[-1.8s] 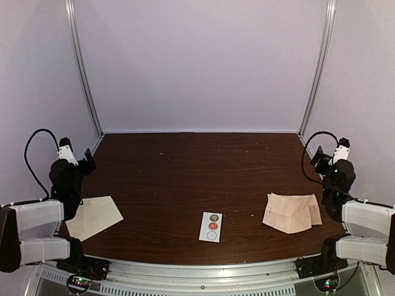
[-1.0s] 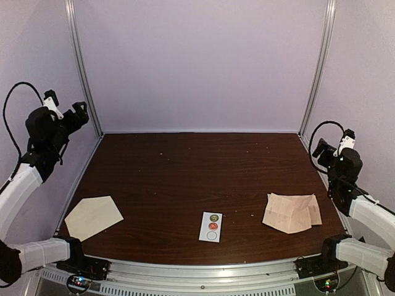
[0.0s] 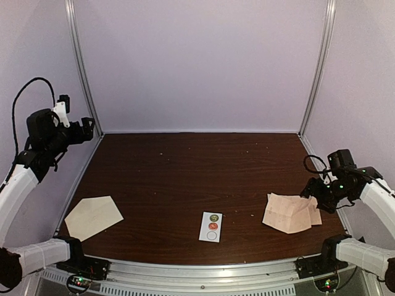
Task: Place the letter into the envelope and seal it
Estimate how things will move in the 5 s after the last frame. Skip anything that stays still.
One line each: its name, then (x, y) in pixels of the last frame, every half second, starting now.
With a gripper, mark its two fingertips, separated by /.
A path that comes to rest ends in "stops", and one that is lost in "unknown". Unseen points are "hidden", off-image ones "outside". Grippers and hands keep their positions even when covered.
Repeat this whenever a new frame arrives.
creased paper letter: (288, 213) (288, 213) (288, 212) (286, 176) (253, 152) (220, 166) (204, 177) (204, 176) (205, 172) (213, 163) (215, 161)
robot's left gripper: (73, 124)/(95, 121) (73, 124)/(95, 121) (73, 124)/(94, 121) (95, 124)/(114, 124) (162, 126)/(174, 133) (174, 142)/(183, 152) (190, 160)/(192, 163) (192, 163)/(192, 163) (192, 161)/(192, 161) (195, 154)/(195, 154) (200, 149)/(200, 149)
robot's right gripper: (301, 195)/(317, 205) (300, 205)/(310, 210) (305, 206)/(305, 206) (306, 168)/(306, 168) (275, 138)/(275, 138) (227, 148)/(227, 148) (220, 158)/(220, 158) (220, 154)/(226, 152) (234, 142)/(248, 140) (260, 137)/(271, 134) (243, 156)/(248, 146)

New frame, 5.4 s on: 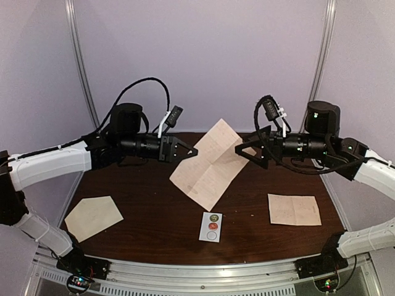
creased paper letter: (214, 164) (210, 177) (210, 186) (213, 181) (216, 174) (216, 167) (205, 169) (202, 181) (208, 187) (218, 181) (227, 169)
robot's left gripper: (197, 153)/(197, 153) (196, 161)/(196, 161) (198, 170)/(198, 170) (197, 169)/(197, 169) (198, 172)/(199, 172) (196, 177)/(196, 177) (188, 172)/(188, 172) (193, 180)/(193, 180) (204, 186)/(204, 186) (206, 183)/(207, 185) (174, 144)/(179, 150)
robot's right gripper: (236, 150)/(243, 139) (215, 168)/(222, 161) (213, 165)/(220, 161) (229, 170)/(233, 167) (225, 176)/(225, 176) (231, 162)/(234, 160) (240, 141)/(255, 139) (224, 160)/(238, 156) (223, 173)/(226, 170) (224, 176)/(224, 176) (241, 164)/(241, 164)

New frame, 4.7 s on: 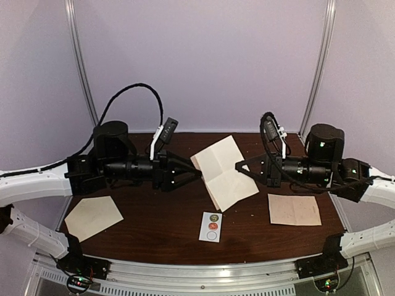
creased paper letter: (225, 173) (228, 167) (227, 157) (223, 151) (222, 146) (223, 149) (219, 159) (229, 167) (225, 173) (220, 175) (221, 174)
robot's left gripper: (196, 166)/(201, 175) (187, 156)/(195, 159) (206, 157)/(210, 159) (214, 159)/(214, 159) (211, 152)/(211, 152) (178, 131)/(184, 129) (190, 139)/(199, 136) (218, 159)/(222, 161) (219, 159)/(223, 163) (220, 163)/(222, 165) (223, 168)/(223, 168)
robot's right gripper: (236, 166)/(236, 166) (241, 160)/(241, 160) (242, 149)/(242, 149) (238, 150)/(239, 150) (238, 158)/(238, 158) (243, 157)/(243, 157) (235, 173)/(235, 173) (233, 168)/(233, 168) (231, 173)/(231, 173) (232, 171)/(232, 171) (233, 169)/(233, 169)

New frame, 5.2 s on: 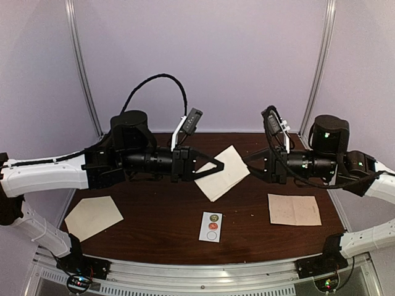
creased paper letter: (222, 173) (216, 143) (216, 135) (220, 134) (222, 138) (218, 148) (220, 148) (221, 149) (229, 154) (242, 160) (241, 166)
robot's left gripper: (223, 167)/(223, 167) (211, 128)/(211, 128) (213, 129)/(213, 129) (207, 136)/(213, 136) (209, 147)/(213, 149) (214, 154)/(214, 154) (218, 152)/(218, 152) (217, 154)/(217, 154) (197, 161)/(207, 159) (127, 170)/(145, 162) (100, 202)/(119, 191)
robot's right gripper: (237, 163)/(239, 161) (246, 143)/(249, 147) (222, 144)/(225, 147) (235, 135)/(235, 135) (229, 144)/(229, 144) (228, 148)/(228, 148) (227, 143)/(229, 144) (220, 144)/(221, 144) (235, 144)/(235, 144) (241, 157)/(241, 157) (241, 162)/(241, 162)

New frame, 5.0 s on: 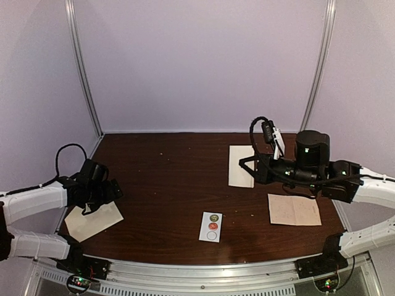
creased paper letter: (241, 166) (236, 170) (234, 172) (232, 172) (235, 170) (242, 167) (244, 169) (245, 170) (245, 175) (237, 181) (218, 199)
cream envelope: (93, 217) (93, 217) (104, 209) (128, 201) (164, 195) (169, 199) (169, 200) (168, 204) (175, 224) (174, 230) (174, 230)
robot's left gripper: (102, 202)/(120, 191) (96, 203)/(113, 191) (102, 198)/(119, 188) (137, 197)/(154, 192) (180, 208)/(198, 206) (186, 194)/(207, 192) (167, 195)/(188, 194) (165, 206)/(185, 205) (173, 231)/(193, 228) (159, 211)/(179, 206) (154, 212)/(168, 210)
robot's right gripper: (241, 162)/(241, 162) (235, 165)/(235, 165) (233, 168)/(233, 168) (231, 168)/(231, 168) (234, 165)/(234, 165) (241, 161)/(241, 161) (243, 163)/(243, 163) (244, 165)/(244, 165) (245, 170)/(245, 170) (236, 176)/(236, 176) (215, 196)/(215, 196)

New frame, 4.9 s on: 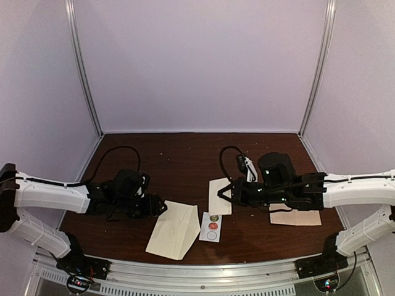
creased paper letter: (220, 197) (206, 208) (194, 215) (194, 220) (194, 224) (188, 222) stops
cream envelope: (174, 230) (174, 230) (174, 230) (175, 231) (176, 231) (179, 231) (183, 230) stops
robot's left gripper: (153, 211)/(167, 208) (158, 216)/(168, 216) (158, 217)/(168, 217) (159, 218)/(168, 217) (159, 219)/(168, 219) (159, 222)/(167, 222) (154, 223)/(162, 222) (152, 219)/(161, 217) (155, 219)/(164, 217) (162, 217)/(169, 215) (163, 217)/(169, 216)
robot's right gripper: (219, 194)/(219, 194) (204, 207)/(204, 207) (193, 211)/(193, 211) (195, 219)/(195, 219) (194, 223)/(194, 223) (187, 221)/(187, 221) (188, 218)/(193, 219) (196, 209)/(205, 210) (195, 213)/(202, 213) (194, 218)/(200, 218) (186, 217)/(191, 217)

